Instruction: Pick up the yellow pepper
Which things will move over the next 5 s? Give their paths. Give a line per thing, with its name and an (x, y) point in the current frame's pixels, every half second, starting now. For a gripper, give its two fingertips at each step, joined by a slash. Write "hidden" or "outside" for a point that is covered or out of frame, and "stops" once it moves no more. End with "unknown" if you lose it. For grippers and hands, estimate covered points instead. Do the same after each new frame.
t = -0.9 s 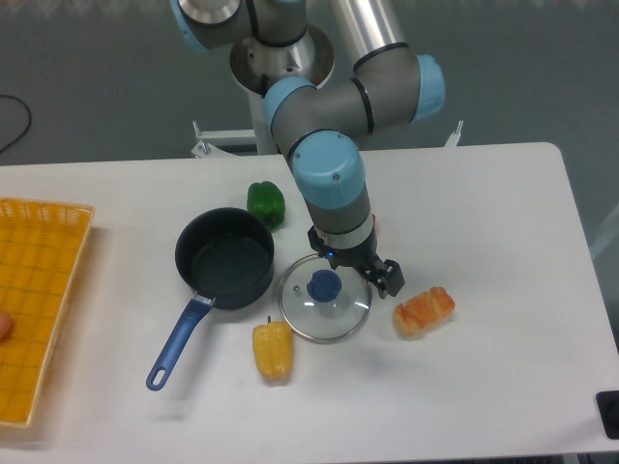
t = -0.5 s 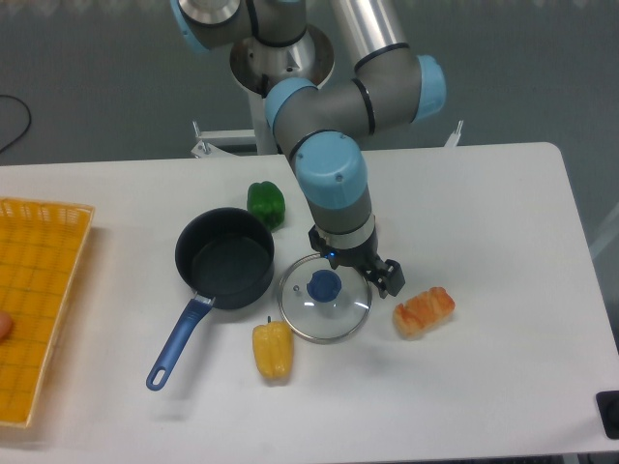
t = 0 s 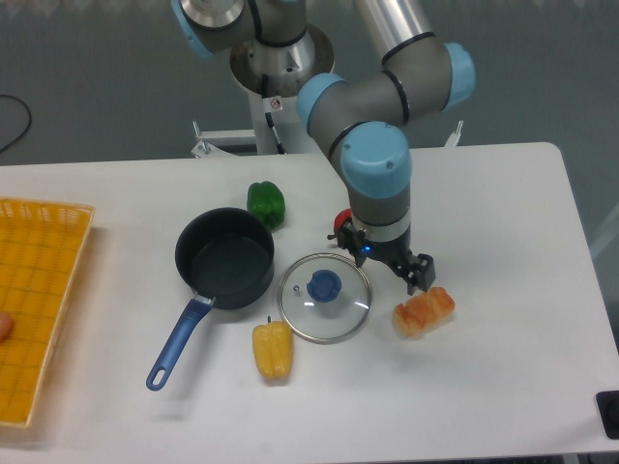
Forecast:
yellow pepper: (273, 350) (273, 350) (273, 350) (273, 350) (273, 350) (273, 350) (273, 350) (273, 350) (275, 351) (278, 349) (285, 341)
gripper: (411, 289)/(363, 265) (426, 295)/(378, 270) (423, 293)/(372, 277) (401, 299)/(347, 305) (370, 317)/(318, 330) (345, 328)/(293, 343) (307, 346)/(255, 357) (303, 350)/(252, 361) (297, 353)/(257, 360) (295, 354)/(263, 356) (305, 350)/(272, 348)

